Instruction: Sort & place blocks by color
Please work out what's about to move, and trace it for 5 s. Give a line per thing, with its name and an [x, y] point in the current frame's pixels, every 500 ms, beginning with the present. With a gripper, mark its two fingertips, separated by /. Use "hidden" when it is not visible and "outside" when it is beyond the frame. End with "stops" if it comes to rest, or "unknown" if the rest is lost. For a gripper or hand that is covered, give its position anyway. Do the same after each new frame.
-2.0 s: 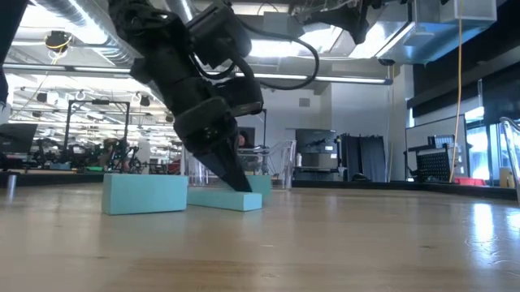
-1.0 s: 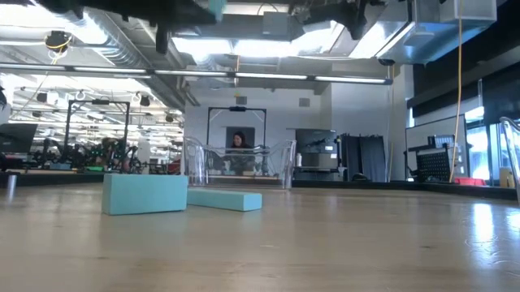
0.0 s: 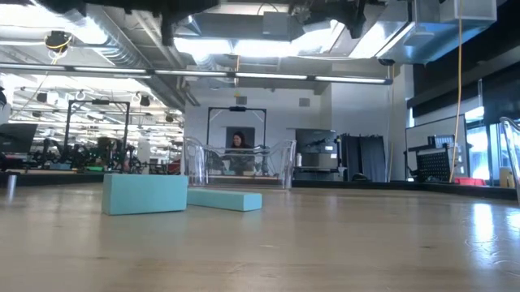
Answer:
short teal block: hidden [240, 146] [236, 157] [229, 176] stops
robot's left gripper: [219, 6]/[219, 6] [233, 112]/[233, 112] [224, 165]/[224, 165] [222, 157]/[230, 157] [226, 74]/[235, 67] outside outside outside outside stops
robot's right gripper: outside/[309, 9] outside/[309, 9] outside/[309, 9] outside/[309, 10] outside/[309, 10] outside/[309, 9] outside/[309, 6] outside/[309, 7] [290, 45]/[298, 84] [261, 124]/[275, 149] [213, 123]/[242, 145]

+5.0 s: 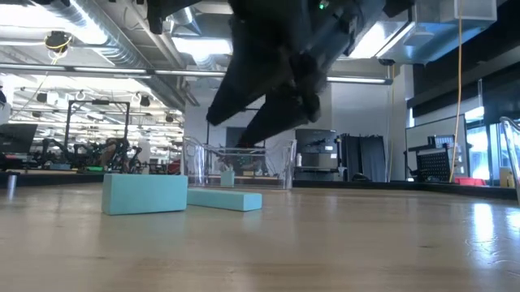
long flat teal block: [221, 199] [221, 199] [222, 198] [292, 180] [311, 88] [301, 2] [301, 2] [296, 4] hidden hidden [252, 2]
robot's left gripper: outside outside outside outside [205, 4]/outside [205, 7]/outside [205, 6]/outside [214, 10]/outside outside outside outside
robot's right gripper: [213, 123]/[242, 145] [216, 187]/[246, 186] [228, 217]/[252, 212] [306, 186]/[311, 184] [319, 90]/[320, 102] outside/[298, 9] outside/[298, 6] outside/[294, 11] outside outside outside/[248, 6]

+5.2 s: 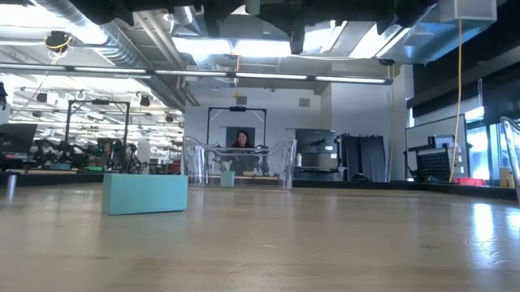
long flat teal block: [252, 2] [252, 4] [224, 10] [196, 16] [190, 17] [189, 15] [189, 15] [201, 39] [215, 70] [228, 132] [220, 155]
robot's left gripper: outside outside [221, 13]/[221, 2] [203, 12]/outside [203, 11]/outside [203, 9]/outside [203, 9]/outside [203, 9]/outside [227, 64]/[231, 59] [237, 139]/[242, 138] [235, 163]/[242, 163]
robot's right gripper: outside/[247, 8] outside/[248, 9] outside/[278, 40] outside/[304, 31] stops

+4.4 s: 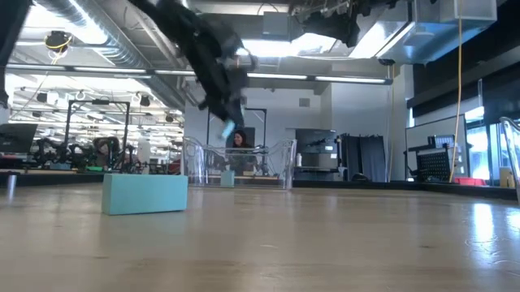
long flat teal block: [230, 127] [221, 150] [213, 173] [210, 182] stops
robot's left gripper: [237, 126]/[242, 125] [234, 164]/[240, 164] [232, 161]/[243, 160] [244, 109]/[254, 103] outside outside outside [220, 22]/outside [165, 72]/[180, 48] [141, 142]/[164, 131] [133, 169]/[149, 161]

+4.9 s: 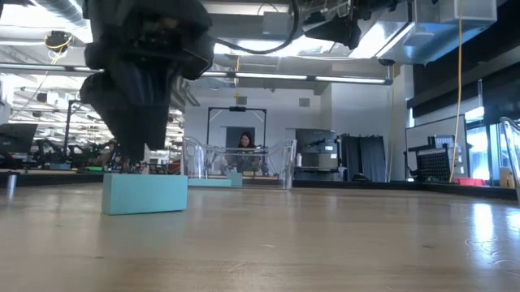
teal rectangular block: [145, 194] [164, 146] [183, 98] [206, 51] [226, 20] [233, 10] [249, 4] [252, 1] [256, 71] [259, 152] [259, 177]
robot's left gripper: [140, 159]/[158, 151] [122, 204]/[136, 203] [147, 164]/[148, 162] [208, 51]/[210, 44] [237, 37]/[237, 25] [241, 21]/[240, 8] [260, 13]/[260, 1] [260, 6]/outside [251, 55]/[255, 48] [248, 160]/[254, 158] [241, 155]/[259, 149]
robot's right gripper: [301, 0]/[305, 35] [301, 1]/[305, 36] [301, 0]/[305, 36] outside/[304, 33] outside/[291, 26] outside/[282, 32] outside/[285, 21] outside/[271, 12] outside/[297, 6] outside/[303, 15] outside/[303, 13]

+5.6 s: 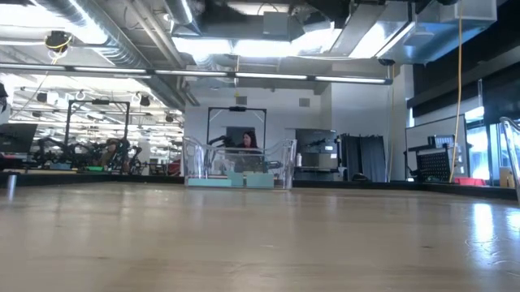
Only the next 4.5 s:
robot's left gripper: [251, 22]/outside outside outside outside outside outside [133, 26]/[133, 26] stops
robot's right gripper: outside outside outside outside outside outside/[301, 2] outside/[306, 2] outside [398, 38]/[398, 38] [406, 83]/[406, 83]

